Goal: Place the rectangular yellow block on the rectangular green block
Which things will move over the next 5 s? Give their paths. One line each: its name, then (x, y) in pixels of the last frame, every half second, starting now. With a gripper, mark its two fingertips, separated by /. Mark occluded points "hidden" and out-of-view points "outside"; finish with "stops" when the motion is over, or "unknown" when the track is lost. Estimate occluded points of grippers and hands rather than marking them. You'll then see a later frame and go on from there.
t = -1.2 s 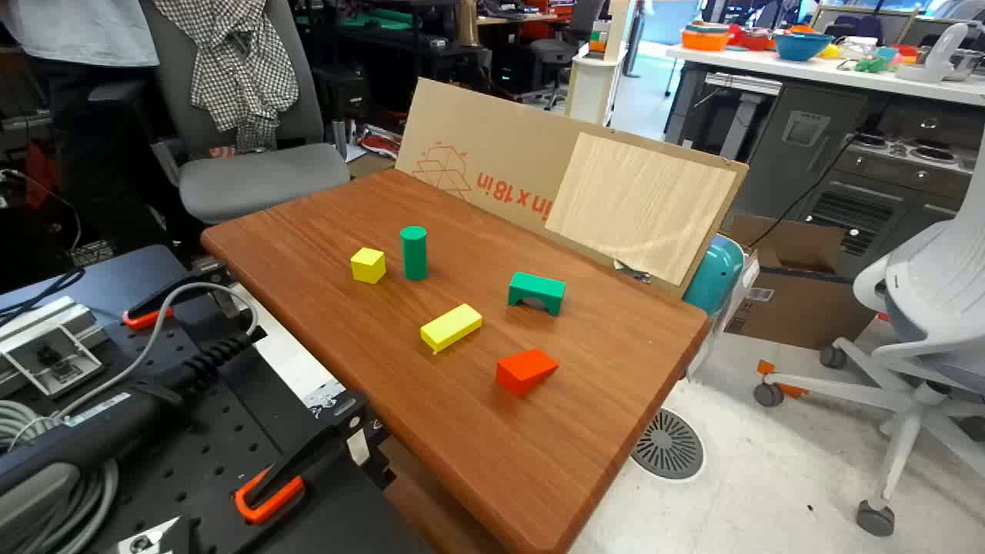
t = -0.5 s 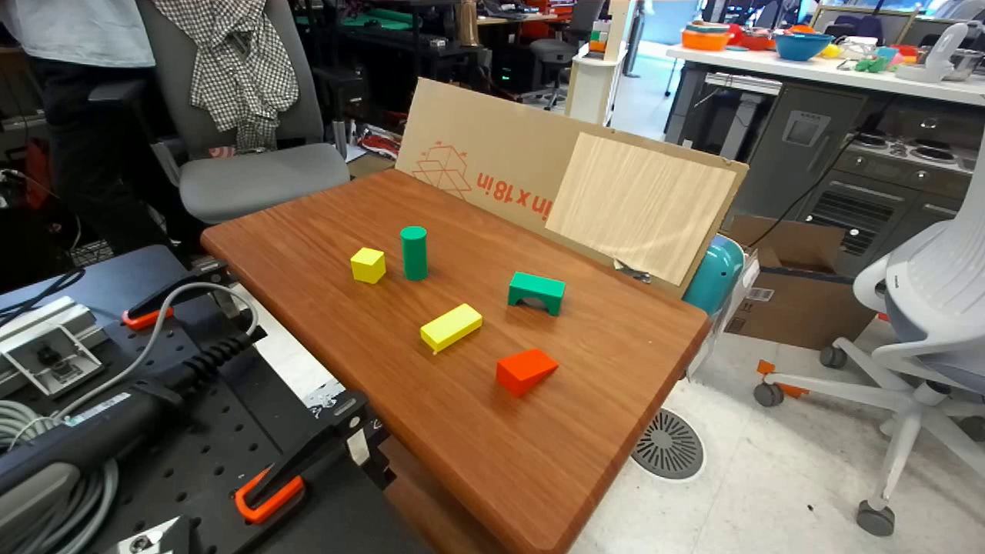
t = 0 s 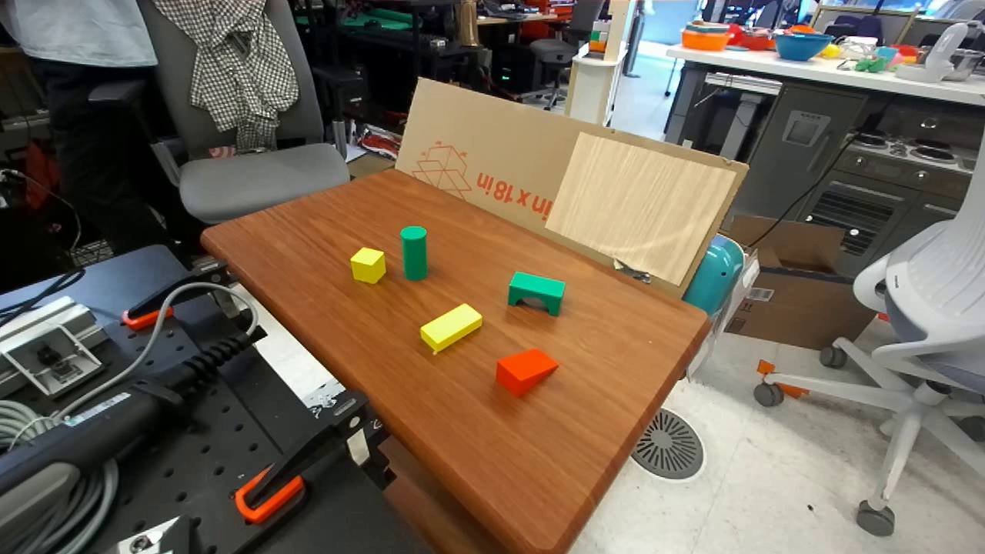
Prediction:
rectangular yellow block: (451, 328) (451, 328) (451, 328) (451, 328) (451, 328) (451, 328) (451, 328) (451, 328) (451, 328) (462, 290) (473, 251)
gripper: outside outside (152, 145)/(160, 102) (248, 272)/(244, 217) (338, 347)/(320, 292) (416, 363)/(378, 316) (456, 363)/(410, 322) (479, 367)/(429, 329) (474, 349)/(441, 328) (475, 343)/(454, 329) (488, 273)/(467, 260)

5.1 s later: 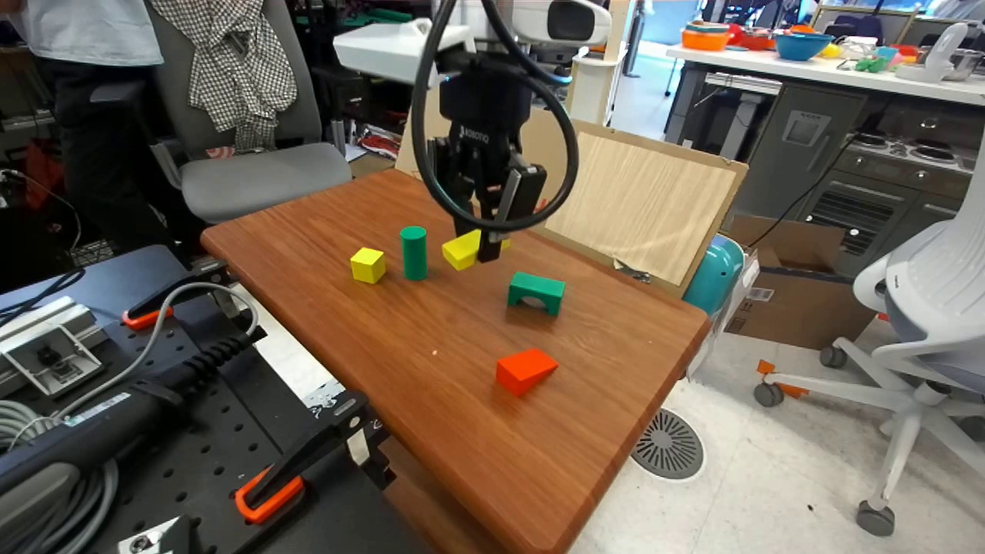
rectangular yellow block: (474, 246) (453, 219) (459, 231) (490, 263) (518, 272) (535, 260) (544, 262) (545, 253) (535, 263) (527, 270) (525, 271)
gripper: (488, 262)/(467, 249) (463, 234)/(445, 220) (469, 247)/(453, 233) (495, 293)/(481, 276) (525, 293)/(511, 275) (544, 277)/(530, 260) (554, 281)/(540, 266) (552, 269)/(537, 255) (543, 279)/(529, 264) (533, 286)/(517, 270) (557, 255)/(521, 225)

